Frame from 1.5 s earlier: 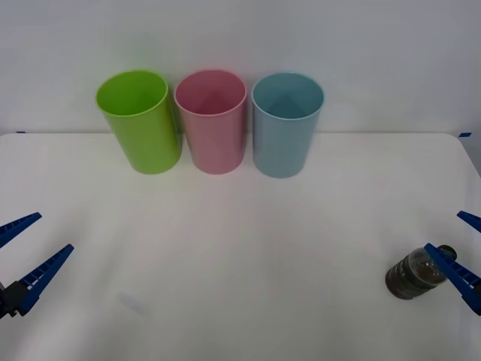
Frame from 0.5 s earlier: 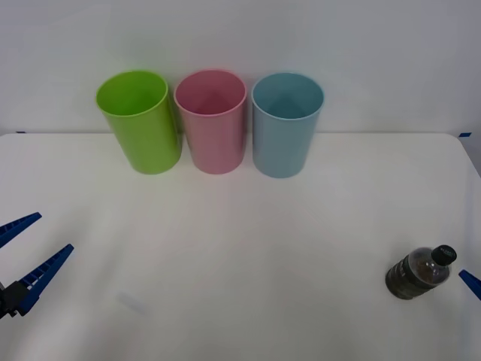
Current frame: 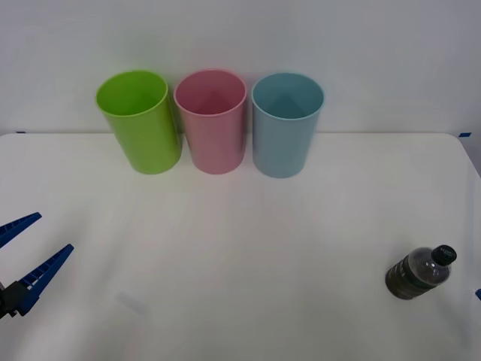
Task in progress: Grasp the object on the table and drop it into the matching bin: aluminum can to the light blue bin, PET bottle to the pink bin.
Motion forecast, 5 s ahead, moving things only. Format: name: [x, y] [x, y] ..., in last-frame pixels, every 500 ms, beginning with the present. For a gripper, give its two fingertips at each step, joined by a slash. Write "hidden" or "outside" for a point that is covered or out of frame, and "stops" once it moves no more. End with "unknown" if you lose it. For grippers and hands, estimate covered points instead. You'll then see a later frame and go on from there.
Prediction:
plastic tea bottle with black cap: [419, 273] [419, 273] [419, 273] [419, 273] [419, 273] [419, 273] [416, 275] [414, 275] [410, 269] [402, 241] [393, 214]
robot's right gripper: outside [477, 307]/outside [448, 310]/[479, 284] [421, 301]/[452, 276] [402, 287]/[434, 263] [388, 277]/[420, 254] [386, 275]/[415, 254] [395, 268]/[404, 261] [392, 263]/[400, 256] [381, 235]/[390, 227] [368, 210]/[376, 200]

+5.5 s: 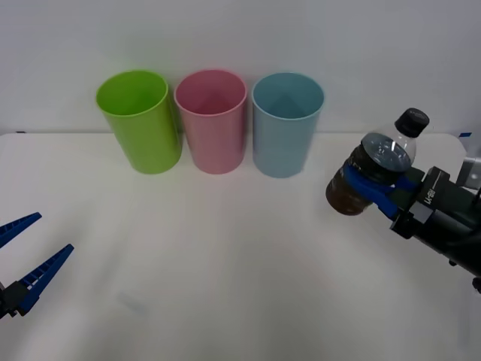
plastic tea bottle with black cap: [374, 165] [343, 115] [298, 80] [253, 55] [220, 41] [210, 37] [213, 95] [210, 128] stops
robot's right gripper: [347, 161]/[355, 153] [315, 110]/[324, 104] [273, 78]/[283, 73] [232, 49]/[243, 47] [204, 35]/[215, 34] [193, 33]/[206, 33] [188, 34]/[216, 32] [190, 37]/[234, 34] [211, 58]/[254, 48] [253, 105]/[294, 86] [321, 164]/[360, 135]

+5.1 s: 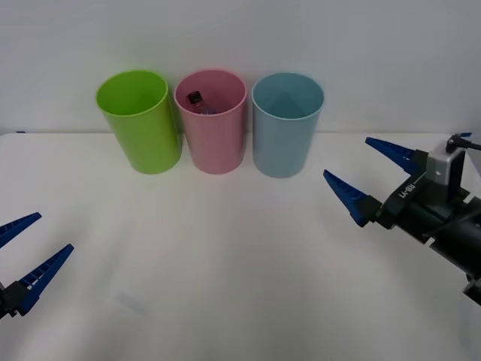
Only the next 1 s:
robot's right gripper: [331, 171]/[370, 142] [387, 228]/[428, 196] [413, 288]/[446, 251]

